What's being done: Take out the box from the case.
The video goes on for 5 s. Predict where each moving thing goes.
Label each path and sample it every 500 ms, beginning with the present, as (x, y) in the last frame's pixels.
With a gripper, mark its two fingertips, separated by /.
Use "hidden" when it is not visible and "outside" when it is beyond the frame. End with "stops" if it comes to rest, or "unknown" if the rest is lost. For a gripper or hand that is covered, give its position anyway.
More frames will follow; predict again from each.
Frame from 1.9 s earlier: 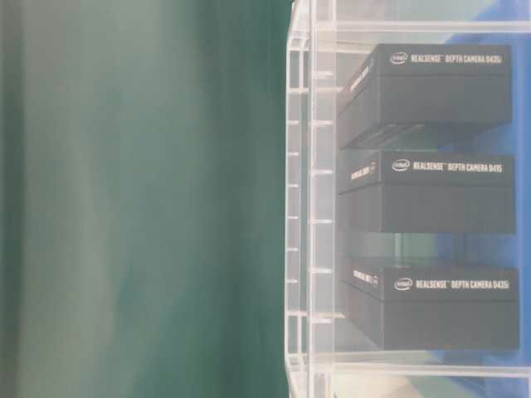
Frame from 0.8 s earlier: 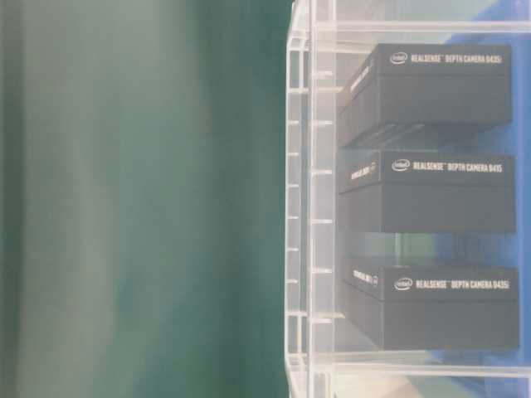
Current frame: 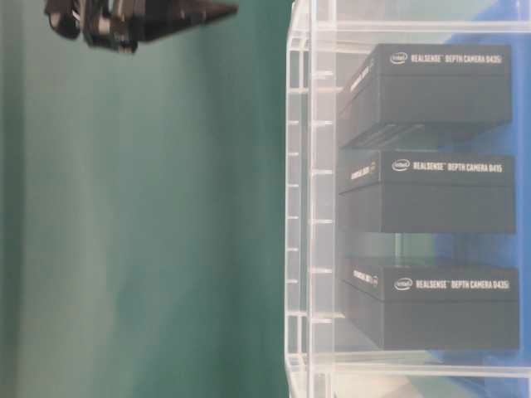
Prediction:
right gripper: (247, 0)/(237, 9) (247, 35)/(235, 114) (272, 129)/(256, 207) (283, 172)/(267, 249) (285, 161)/(271, 239) (285, 164)/(272, 241) (291, 164)/(278, 241) (304, 164)/(292, 241) (348, 160)/(337, 237) (377, 158)/(369, 236) (399, 158)/(394, 237)

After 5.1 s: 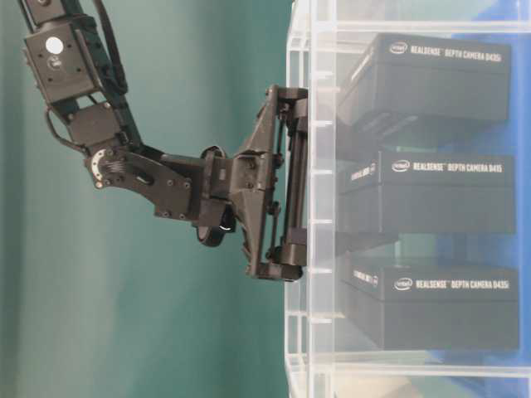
black RealSense D415 box: (428, 193) (428, 190) (417, 188) (366, 187) (297, 187) (253, 184) (209, 181) (201, 179) (202, 179) (202, 175) (191, 167)
right gripper: (403, 158)/(399, 237) (407, 162)/(404, 233) (396, 162)/(393, 230) (345, 161)/(340, 231) (278, 160)/(273, 232) (238, 155)/(230, 228) (197, 151)/(188, 225) (190, 148)/(180, 222) (190, 148)/(180, 222) (189, 144)/(179, 220) (177, 132)/(167, 219)

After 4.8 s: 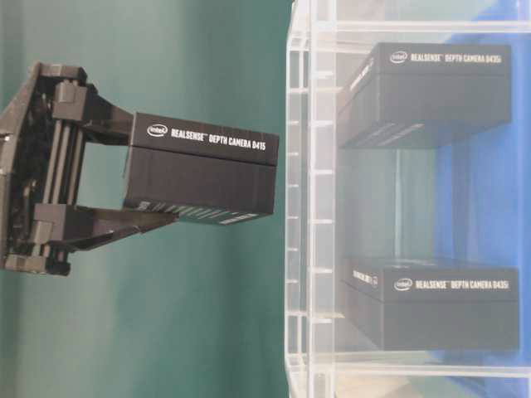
black RealSense D415 box: (201, 168) (178, 165) (140, 140) (104, 63) (108, 66) (267, 92) (529, 115) (529, 131) (529, 147) (529, 155) (529, 158)
right gripper: (187, 137)/(178, 216) (164, 124)/(151, 224) (136, 87)/(117, 221) (96, 1)/(69, 190) (98, 2)/(70, 192) (226, 35)/(204, 221) (450, 62)/(429, 244) (483, 58)/(471, 238) (517, 55)/(513, 231) (529, 55)/(529, 236) (477, 62)/(472, 244)

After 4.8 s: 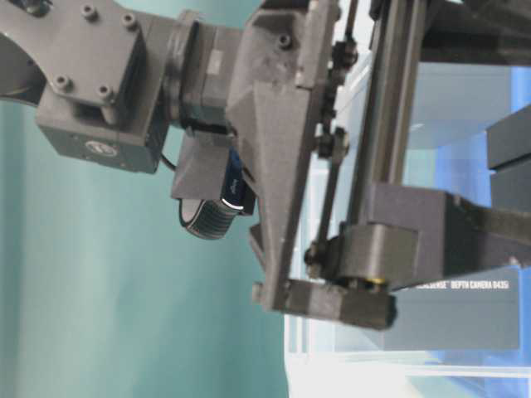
right gripper: (529, 56)/(529, 245) (384, 72)/(369, 244) (237, 89)/(208, 244) (204, 56)/(172, 149) (203, 10)/(170, 28) outside outside outside outside outside outside

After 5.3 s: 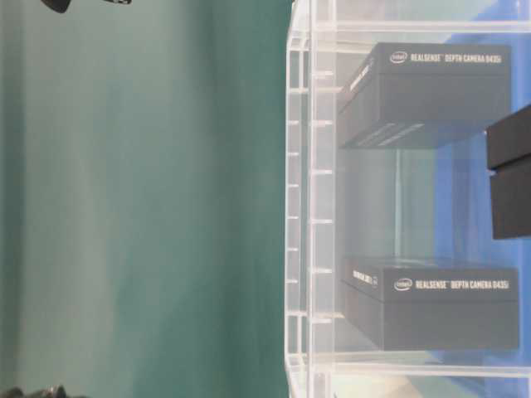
left gripper: outside (176, 358)/(184, 396) (181, 307)/(191, 364) (186, 255)/(199, 330) (188, 250)/(200, 328) (188, 251)/(200, 329) (209, 253)/(220, 332) (258, 255)/(268, 335) (311, 259)/(320, 338) (334, 262)/(343, 341) (358, 266)/(365, 343)

